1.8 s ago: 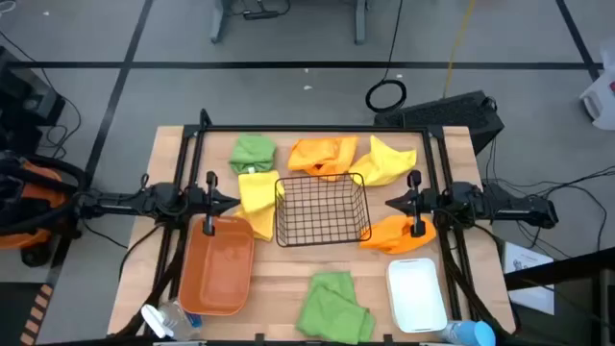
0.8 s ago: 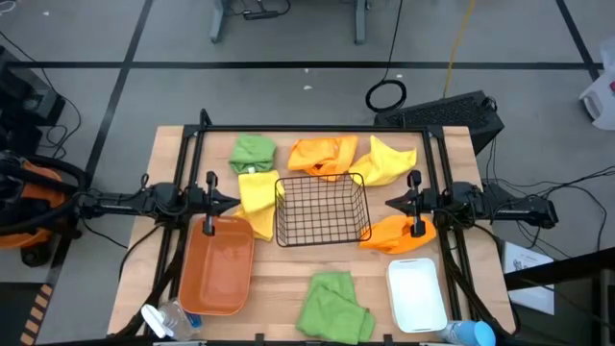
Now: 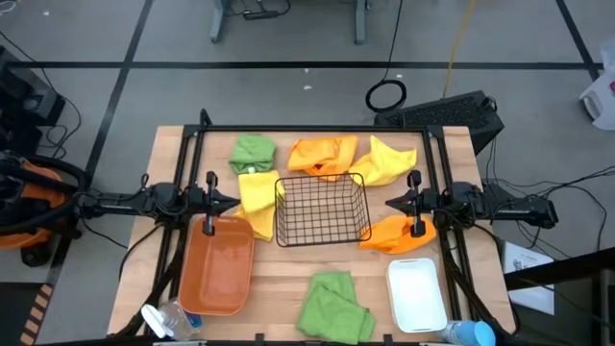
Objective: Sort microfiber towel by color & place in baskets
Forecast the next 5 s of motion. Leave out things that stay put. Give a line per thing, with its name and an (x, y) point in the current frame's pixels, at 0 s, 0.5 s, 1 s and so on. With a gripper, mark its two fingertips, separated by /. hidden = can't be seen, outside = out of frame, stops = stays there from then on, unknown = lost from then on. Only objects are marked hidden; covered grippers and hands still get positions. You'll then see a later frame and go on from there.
robot's left gripper: (240, 202)/(240, 204) (240, 202)/(240, 204) (240, 202)/(240, 204) (240, 202)/(240, 204) (238, 199)/(238, 199) (231, 180)/(231, 180) (247, 171)/(247, 171) (260, 176)/(260, 177) (260, 174)/(260, 176) (258, 165)/(259, 166) (255, 165)/(255, 167)
robot's right gripper: (385, 202)/(385, 202) (385, 202)/(385, 202) (385, 202)/(385, 202) (385, 202)/(385, 202) (386, 202)/(386, 202) (386, 202)/(386, 202) (386, 202)/(386, 202) (386, 201)/(386, 201) (409, 181)/(409, 181) (378, 157)/(378, 157) (348, 172)/(348, 172)

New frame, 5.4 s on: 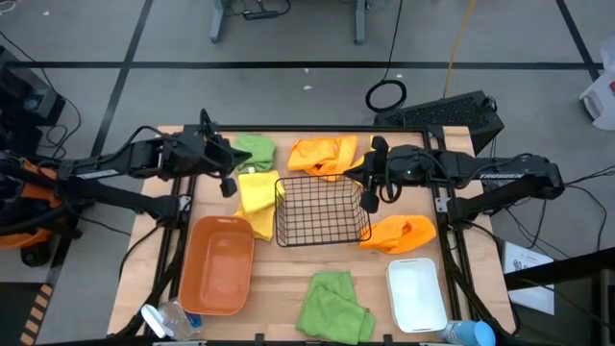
robot's left gripper: (252, 154)/(252, 156) (247, 154)/(247, 155) (250, 163)/(251, 164) (257, 188)/(257, 188) (255, 185)/(256, 193) (254, 186)/(256, 196) (259, 189)/(262, 198) (260, 186)/(264, 200) (261, 188)/(265, 203) (264, 194)/(266, 203) (263, 196)/(264, 197)
robot's right gripper: (343, 174)/(343, 174) (341, 184)/(341, 184) (340, 185)/(340, 185) (341, 188)/(341, 188) (343, 204)/(343, 204) stops

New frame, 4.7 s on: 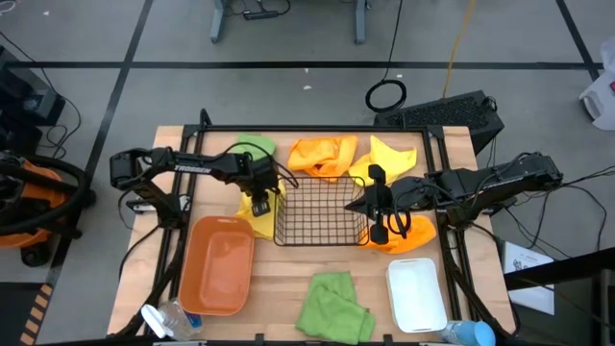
pale yellow towel: (258, 206) (257, 195) (257, 185) (268, 167) (282, 186) (293, 210) (301, 221) (309, 232) (323, 248) (375, 276) (402, 280)
robot's left gripper: (264, 195)/(265, 199) (261, 194)/(261, 194) (253, 167)/(253, 167) (251, 142)/(251, 143) (274, 173)/(274, 173) (290, 198)/(290, 198) (297, 210)/(297, 211) (296, 216)/(296, 219) (290, 228)/(286, 246) (284, 229)/(282, 250) (284, 228)/(282, 249)
robot's right gripper: (345, 208)/(345, 208) (345, 208)/(345, 208) (342, 209)/(342, 209) (307, 217)/(307, 217) (299, 220)/(303, 206) (311, 237)/(326, 206) (301, 241)/(314, 211) (308, 226)/(310, 221) (333, 244)/(333, 243) (379, 265)/(379, 265) (399, 265)/(399, 265)

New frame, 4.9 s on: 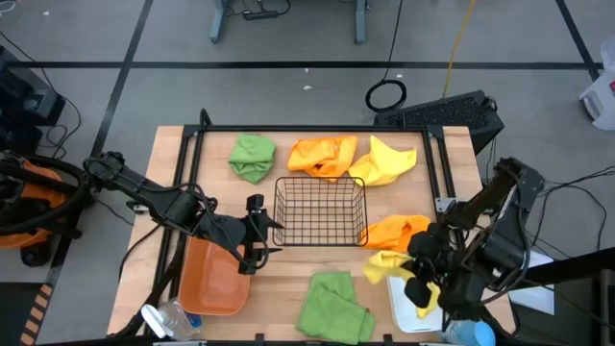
pale yellow towel: (402, 278) (404, 288) (406, 298) (407, 299) (408, 298) stops
robot's left gripper: (284, 228)/(282, 249) (284, 229)/(282, 250) (297, 236)/(294, 257) (314, 249)/(311, 269) (313, 262)/(309, 283) (306, 269)/(300, 289) (303, 268)/(298, 288) (302, 267)/(298, 288) (305, 262)/(300, 282) (307, 255)/(304, 274) (308, 254)/(304, 274)
robot's right gripper: (398, 263)/(398, 263) (403, 274)/(404, 273) (408, 284)/(408, 284) (415, 283)/(416, 283) (425, 284)/(425, 284) (419, 289)/(423, 286) (425, 297)/(437, 285) (415, 292)/(415, 289) (412, 290)/(412, 290) (413, 290)/(413, 290) (414, 303)/(414, 303)

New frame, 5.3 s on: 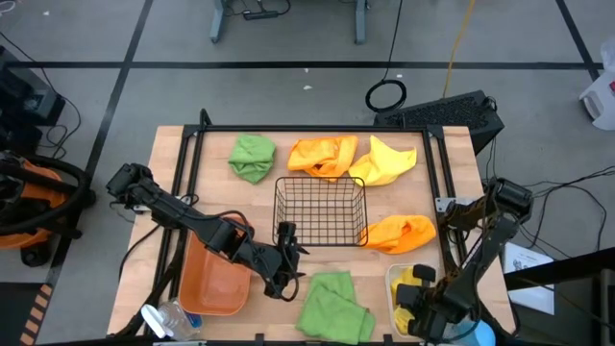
bright yellow towel: (381, 163) (381, 163) (381, 163) (381, 163) (381, 163) (381, 163) (380, 164) (379, 165) (377, 165) (372, 165) (360, 169)
robot's left gripper: (309, 254)/(305, 274) (310, 254)/(306, 274) (314, 239)/(312, 258) (315, 220)/(314, 239) (307, 212)/(308, 229) (307, 213)/(308, 228) (308, 213)/(309, 228) (308, 213)/(310, 228) (311, 213)/(312, 228) (312, 213)/(313, 228) (321, 213)/(323, 229)
robot's right gripper: (409, 302)/(409, 302) (410, 299)/(410, 299) (405, 262)/(405, 262) (390, 202)/(390, 202) (376, 177)/(378, 172) (375, 179)/(385, 161) (376, 178)/(386, 161) (376, 185)/(383, 173) (381, 179)/(382, 178) (379, 176)/(379, 176) (369, 184)/(369, 184)

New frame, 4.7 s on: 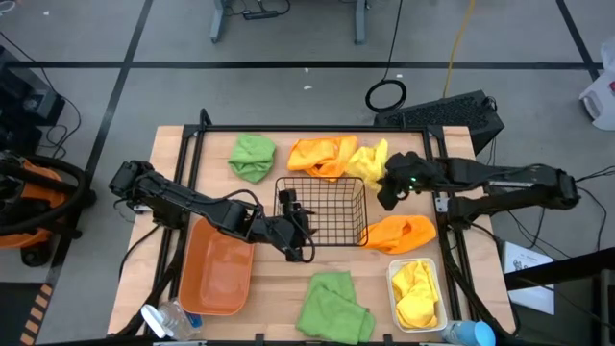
bright yellow towel: (369, 164) (354, 172) (355, 177) (345, 227) (336, 244) (328, 257) (327, 258) (325, 261) (323, 261) (323, 263) (331, 273)
robot's left gripper: (316, 213)/(318, 229) (323, 218)/(325, 235) (337, 220)/(337, 236) (339, 232)/(336, 256) (339, 255)/(332, 282) (337, 261)/(329, 290) (335, 267)/(331, 284) (332, 276)/(331, 279) stops
robot's right gripper: (377, 180)/(377, 180) (364, 187)/(364, 187) (364, 192)/(364, 192) (358, 241)/(358, 241) (350, 264)/(350, 264) (336, 271)/(336, 271) (336, 270)/(336, 269) (342, 293)/(345, 278) (350, 292)/(361, 264) (325, 281)/(335, 254) (328, 275)/(328, 273)

